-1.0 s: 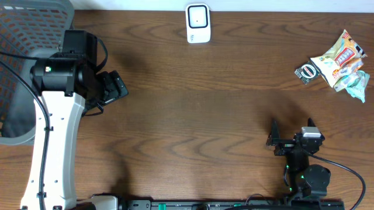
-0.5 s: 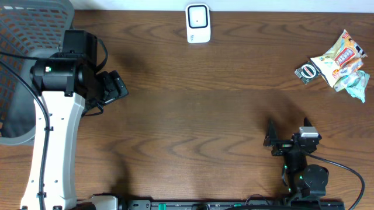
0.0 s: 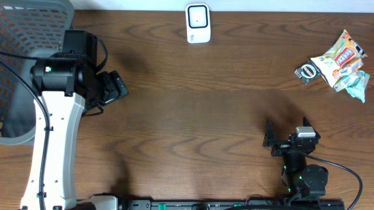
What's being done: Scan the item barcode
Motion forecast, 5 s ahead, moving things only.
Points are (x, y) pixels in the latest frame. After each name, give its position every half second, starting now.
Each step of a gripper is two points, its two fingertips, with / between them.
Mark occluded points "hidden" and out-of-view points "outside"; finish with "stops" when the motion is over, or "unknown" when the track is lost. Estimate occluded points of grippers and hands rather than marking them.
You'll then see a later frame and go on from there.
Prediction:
robot's left gripper: (88, 106)/(119, 92) (88, 106)/(119, 92) (88, 106)/(119, 92) (88, 106)/(119, 92) (87, 108)/(119, 94) (81, 114)/(116, 102) (98, 126)/(132, 130) (102, 118)/(135, 123) (102, 114)/(134, 118) (101, 115)/(131, 116) (102, 119)/(132, 119)

